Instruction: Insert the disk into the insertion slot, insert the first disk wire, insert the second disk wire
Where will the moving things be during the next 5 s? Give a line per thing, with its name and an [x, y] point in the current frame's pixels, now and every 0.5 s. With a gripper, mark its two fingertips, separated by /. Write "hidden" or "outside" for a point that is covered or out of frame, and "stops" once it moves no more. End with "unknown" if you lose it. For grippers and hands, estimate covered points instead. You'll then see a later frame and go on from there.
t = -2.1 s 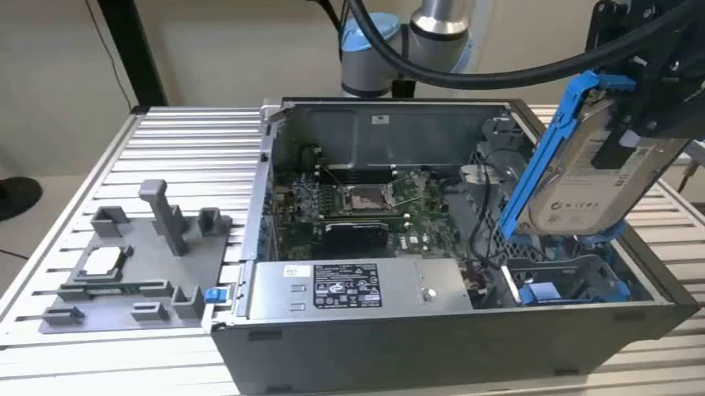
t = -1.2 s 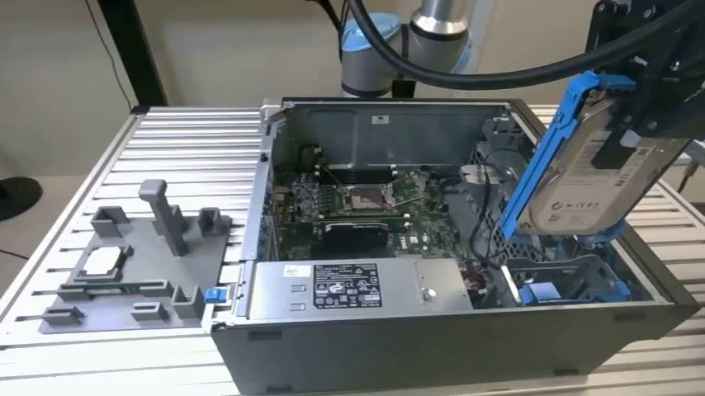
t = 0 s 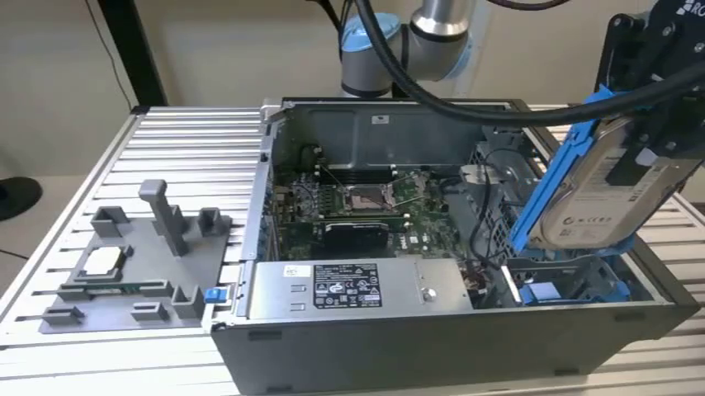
hard disk in blue caddy: [614, 179] [614, 184] [615, 189] [615, 194] [616, 199] [613, 204] [609, 208] [605, 212] [601, 216] [599, 219] [597, 221]
gripper: [605, 170]/[605, 170] [616, 177]/[616, 177] [616, 185]/[616, 185] [611, 193]/[611, 193] [609, 195]/[609, 195] [609, 195]/[609, 195] [606, 199]/[606, 199] [600, 206]/[600, 206] [595, 209]/[595, 209] stops

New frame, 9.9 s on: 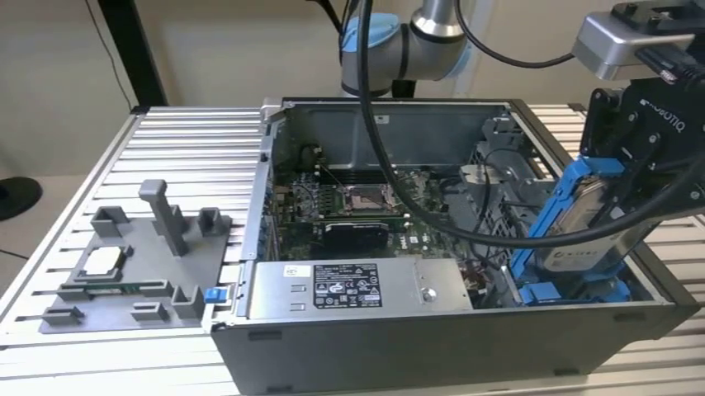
hard disk in blue caddy: [595, 224] [593, 225] [591, 225] [590, 227] [587, 231] [585, 235] [567, 265] [543, 301] stops
gripper: [591, 215]/[591, 215] [589, 217]/[589, 217] [588, 215]/[588, 215] [587, 218]/[587, 218] [582, 222]/[582, 222] [579, 226]/[579, 226] [565, 187]/[613, 257] [567, 186]/[615, 255] [573, 175]/[623, 245] [554, 176]/[599, 244] [548, 180]/[593, 247]

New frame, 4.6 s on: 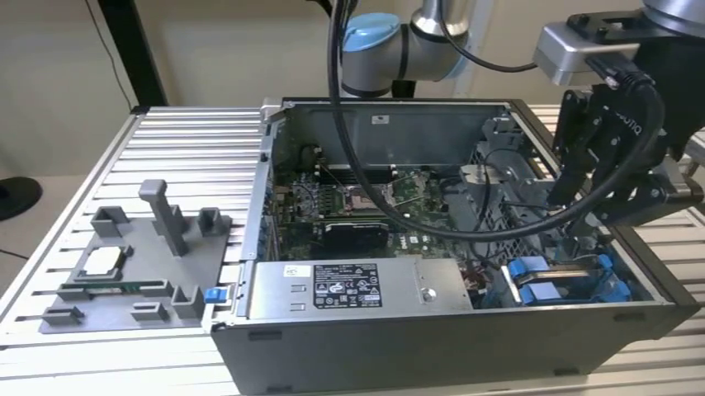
gripper: [552, 177]/[596, 244] [546, 181]/[593, 248] [543, 179]/[588, 245] stops

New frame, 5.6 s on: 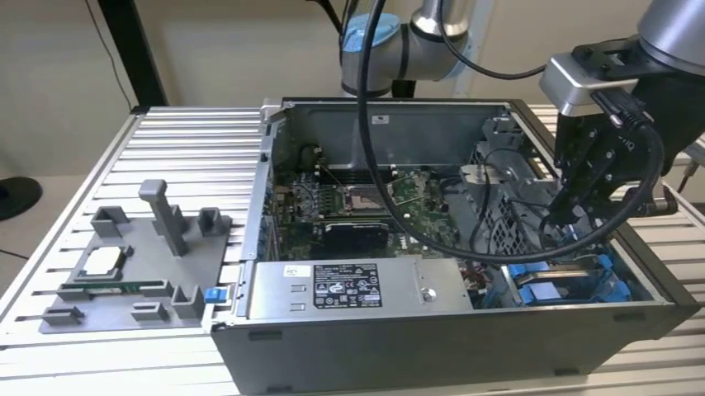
gripper: [559, 214]/[559, 214] [574, 219]/[574, 219] [585, 231]/[585, 231] [585, 241]/[585, 241] [581, 245]/[581, 245] stops

